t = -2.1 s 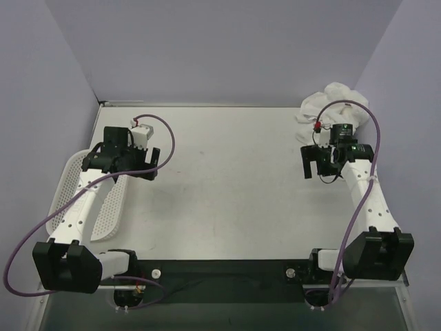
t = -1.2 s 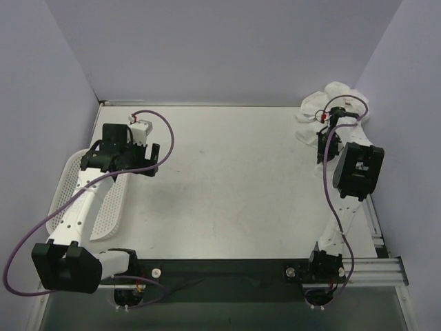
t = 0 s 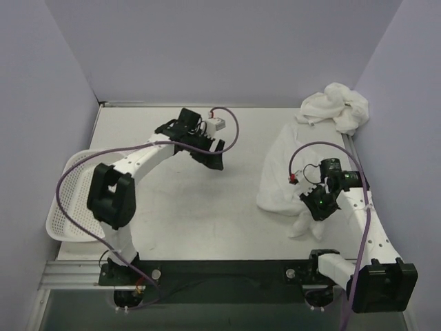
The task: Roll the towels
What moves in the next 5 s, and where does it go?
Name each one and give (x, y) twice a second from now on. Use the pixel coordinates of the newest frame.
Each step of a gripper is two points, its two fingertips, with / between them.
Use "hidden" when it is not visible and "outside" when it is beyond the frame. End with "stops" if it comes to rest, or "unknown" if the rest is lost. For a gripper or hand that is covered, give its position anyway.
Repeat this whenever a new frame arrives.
white towel: (292, 183) (294, 184) (292, 184) (260, 180) (233, 191) stops
robot's left gripper: (208, 159)/(222, 167) (255, 167)/(269, 173) (271, 165)/(271, 165) (205, 170)/(210, 171) (172, 168)/(186, 175) (157, 183)/(171, 191) (152, 188)/(167, 195) (154, 189)/(168, 196) (153, 185)/(167, 191) (153, 186)/(167, 192) (153, 189)/(166, 194)
robot's right gripper: (315, 218)/(315, 218) (323, 224)/(323, 224) (325, 219)/(326, 219) (310, 185)/(311, 185) (311, 205)/(318, 196) (306, 177)/(312, 176) (306, 180)/(311, 179) (304, 179)/(310, 175) (305, 177)/(314, 170) (305, 175)/(310, 170) (305, 178)/(305, 178)

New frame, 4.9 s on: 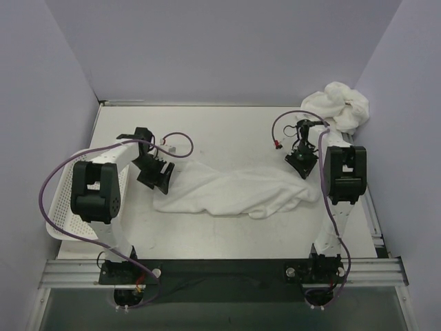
white towel: (233, 191) (233, 191) (237, 189) (240, 178) (239, 147) (239, 162) (236, 188) (235, 187) (235, 183) stops
robot's left gripper: (153, 188)/(167, 193) (155, 192)/(159, 194) (158, 188)/(159, 189) (153, 158)/(154, 159) (137, 116)/(138, 116) (122, 131)/(124, 131) (134, 133)/(136, 134) (160, 142)/(161, 142) (155, 139)/(165, 140) (161, 132)/(165, 132) (164, 141)/(166, 141)
robot's right gripper: (304, 178)/(306, 177) (306, 179)/(306, 178) (313, 172)/(314, 171) (321, 155)/(321, 154) (343, 121)/(344, 121) (361, 150)/(362, 150) (342, 141)/(342, 141) (313, 151)/(314, 151) (309, 149)/(321, 146) (315, 141)/(316, 141) (312, 149)/(312, 149)

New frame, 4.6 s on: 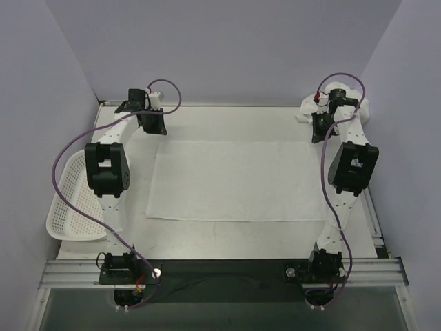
robot's left gripper: (163, 133)/(166, 134) (164, 141)/(165, 141) (162, 139)/(171, 138) (148, 165)/(152, 167) (144, 200)/(147, 201) (146, 202)/(147, 203) (148, 207)/(149, 208) (145, 207)/(147, 209) (146, 169)/(161, 179) (147, 116)/(165, 125) (153, 129)/(166, 133)
robot's right gripper: (313, 143)/(313, 143) (313, 149)/(313, 149) (309, 147)/(319, 147) (315, 181)/(319, 180) (312, 206)/(313, 206) (315, 213)/(316, 213) (318, 214)/(319, 214) (319, 216)/(322, 215) (304, 173)/(323, 169) (306, 125)/(326, 120) (306, 150)/(321, 145)

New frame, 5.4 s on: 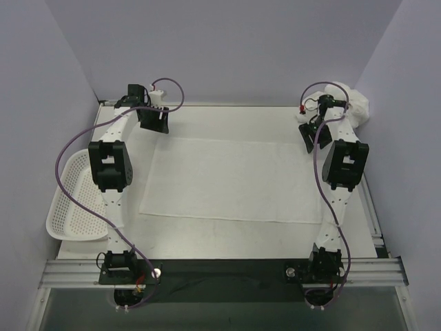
robot's left gripper: (156, 129)/(168, 133) (157, 131)/(169, 134) (157, 133)/(169, 136) (155, 134)/(167, 136) (155, 136)/(164, 138) (162, 139)/(164, 139) (162, 133)/(162, 133) (154, 131)/(154, 131) (145, 151)/(145, 151) (146, 182)/(146, 182) (151, 171)/(151, 171)
robot's right gripper: (309, 152)/(319, 149) (312, 149)/(319, 146) (311, 148)/(316, 146) (311, 148)/(311, 148) (311, 148)/(311, 148) (311, 148)/(311, 148) (317, 138)/(318, 138) (320, 141)/(320, 140) (321, 165)/(321, 165) (314, 189)/(314, 189) (320, 177)/(320, 176)

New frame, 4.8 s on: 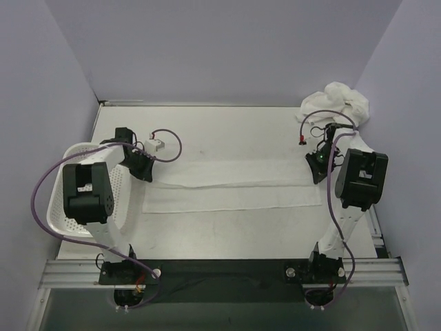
white towel: (232, 185) (235, 184) (234, 188) (234, 190) (234, 191) (233, 191) (233, 192) (233, 193) (233, 193) (239, 189) (241, 187)
robot's left gripper: (151, 180)/(151, 180) (151, 167)/(151, 167) (144, 168)/(144, 168) (151, 209)/(151, 209) (152, 206)/(152, 206) (147, 187)/(147, 187) (146, 201)/(146, 201) (141, 194)/(150, 203) (154, 190)/(163, 196) (165, 187)/(175, 193) (162, 189)/(170, 197)
robot's right gripper: (316, 184)/(316, 183) (321, 176)/(322, 176) (327, 172)/(327, 172) (320, 192)/(320, 192) (321, 196)/(321, 196) (324, 192)/(324, 192) (323, 195)/(323, 195) (322, 193)/(331, 188) (305, 190)/(311, 188) (319, 178)/(328, 177) (329, 187)/(335, 187)

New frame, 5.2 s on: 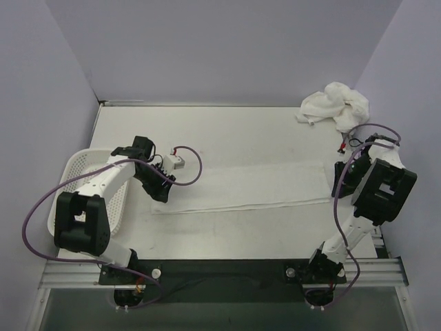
white towel: (241, 187) (241, 187) (241, 187) (241, 187) (241, 187) (256, 185) (245, 186) (240, 187) (236, 188) stops
robot's left gripper: (161, 194)/(167, 201) (161, 199)/(168, 207) (161, 196)/(169, 205) (162, 196)/(169, 204) (162, 194)/(170, 203) (159, 190)/(172, 201) (164, 196)/(175, 200) (166, 197)/(176, 200) (166, 197)/(177, 200) (172, 191)/(179, 194) (179, 197)/(183, 199)
robot's right gripper: (332, 197)/(336, 198) (328, 182)/(335, 185) (321, 188)/(329, 189) (321, 189)/(329, 190) (321, 189)/(321, 189) (333, 168)/(333, 168) (278, 171)/(279, 171) (257, 181)/(257, 181) (248, 185)/(248, 185) (254, 176)/(258, 176) (280, 197)/(281, 197)

